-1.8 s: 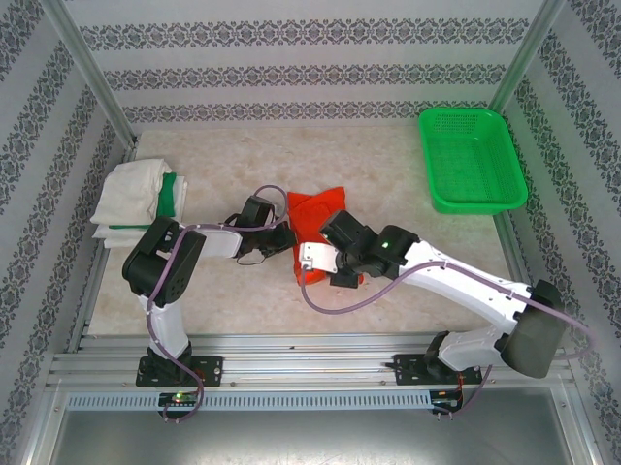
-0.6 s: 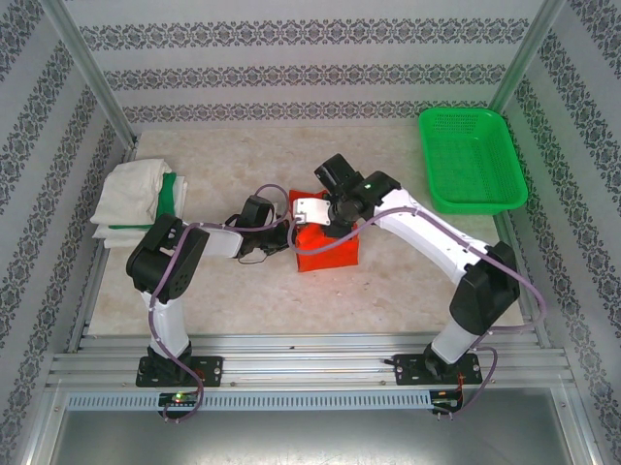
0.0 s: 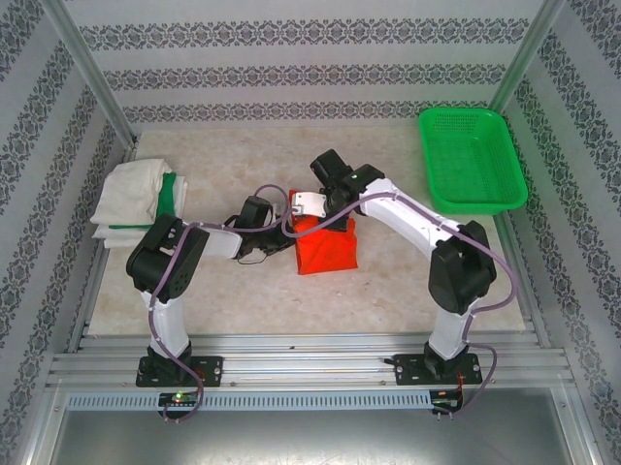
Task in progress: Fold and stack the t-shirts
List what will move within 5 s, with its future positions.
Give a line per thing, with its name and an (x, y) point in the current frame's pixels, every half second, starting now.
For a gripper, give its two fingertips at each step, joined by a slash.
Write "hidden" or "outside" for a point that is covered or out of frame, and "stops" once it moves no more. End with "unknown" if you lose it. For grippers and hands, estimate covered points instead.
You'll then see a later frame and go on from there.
orange-red t-shirt: (323, 231) (323, 226) (322, 224) (321, 224) (322, 224) (322, 237) (322, 244) stops
robot's left gripper: (297, 240)/(297, 240) (297, 240)/(297, 240) (297, 240)/(297, 240) (280, 245)/(291, 240) (285, 224)/(296, 219) (293, 243)/(294, 242) (294, 232)/(302, 228) (299, 233)/(299, 233) (297, 227)/(299, 226) (273, 232)/(290, 224) (273, 221)/(284, 213)
robot's right gripper: (324, 219)/(324, 219) (323, 206)/(323, 206) (314, 201)/(322, 181) (336, 188)/(355, 179) (337, 209)/(349, 208) (342, 239)/(350, 240) (339, 222)/(351, 223) (340, 224)/(340, 224) (342, 217)/(344, 217) (334, 216)/(347, 209) (318, 221)/(322, 206)

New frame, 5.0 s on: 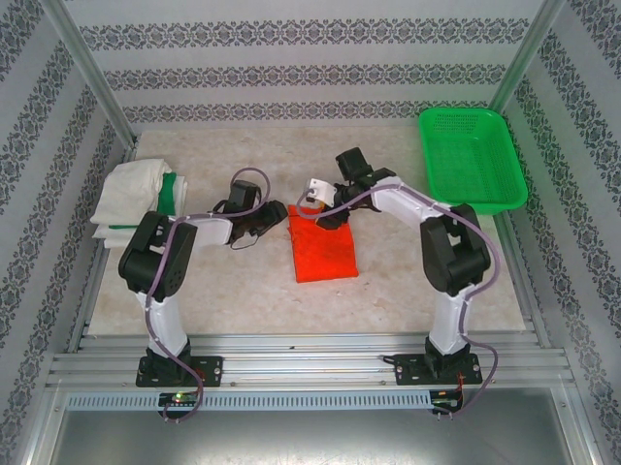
robot's left gripper: (273, 221)/(284, 213) (286, 215)/(291, 211) (291, 215)/(291, 215) (292, 216)/(292, 216) (292, 216)/(292, 216) (292, 216)/(292, 216) (280, 225)/(287, 219) (288, 243)/(291, 240) (307, 244)/(307, 244) (285, 245)/(296, 237) (281, 249)/(300, 237)
robot's right gripper: (318, 221)/(322, 206) (319, 230)/(320, 224) (321, 230)/(321, 230) (319, 217)/(319, 217) (320, 210)/(320, 210) (321, 209)/(323, 204) (330, 194)/(346, 178) (338, 209)/(356, 205) (343, 230)/(359, 232) (350, 230)/(365, 234) (326, 238)/(336, 241)

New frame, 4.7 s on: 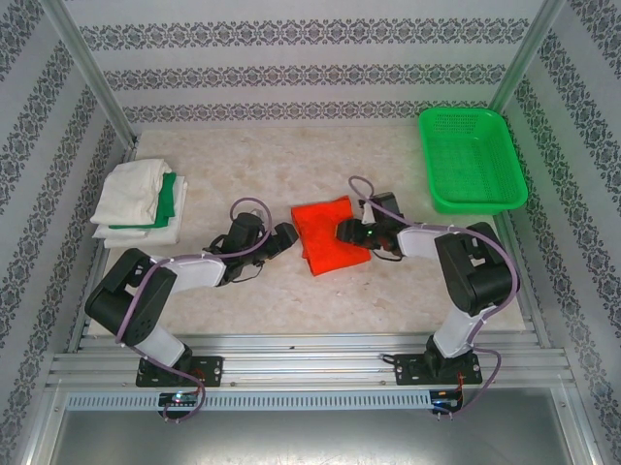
orange-red t-shirt: (330, 236) (323, 237) (316, 239) (314, 239) (318, 237) (293, 226) (248, 211) (210, 192) (177, 175) (150, 176) (139, 177)
robot's left gripper: (274, 248)/(294, 234) (286, 250)/(304, 239) (279, 246)/(299, 238) (287, 246)/(303, 239) (302, 240)/(302, 240) (286, 228)/(286, 228) (242, 212)/(243, 212) (197, 191)/(198, 191) (168, 167)/(168, 168) (137, 169)/(138, 169) (126, 169)/(127, 169)
robot's right gripper: (338, 232)/(351, 236) (327, 239)/(337, 243) (326, 237)/(337, 241) (325, 237)/(336, 241) (324, 236)/(335, 240) (320, 231)/(343, 233) (299, 229)/(321, 215) (294, 230)/(313, 214) stops

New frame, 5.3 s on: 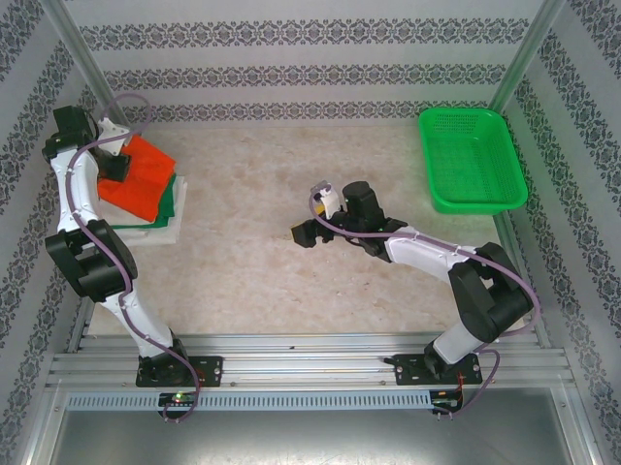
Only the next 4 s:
robot's left gripper: (120, 170)/(121, 170) (102, 178)/(128, 182) (99, 169)/(137, 169) (114, 199)/(140, 182) (115, 197)/(140, 176) (176, 212)/(211, 206) (170, 241)/(205, 238) (179, 223)/(212, 221) (178, 220)/(211, 218)
robot's right gripper: (291, 229)/(312, 214) (290, 228)/(311, 213) (290, 228)/(311, 213) (291, 228)/(312, 214) (298, 224)/(320, 210) (370, 202)/(403, 199) (422, 222)/(457, 228) (414, 208)/(447, 213) (404, 210)/(437, 212)

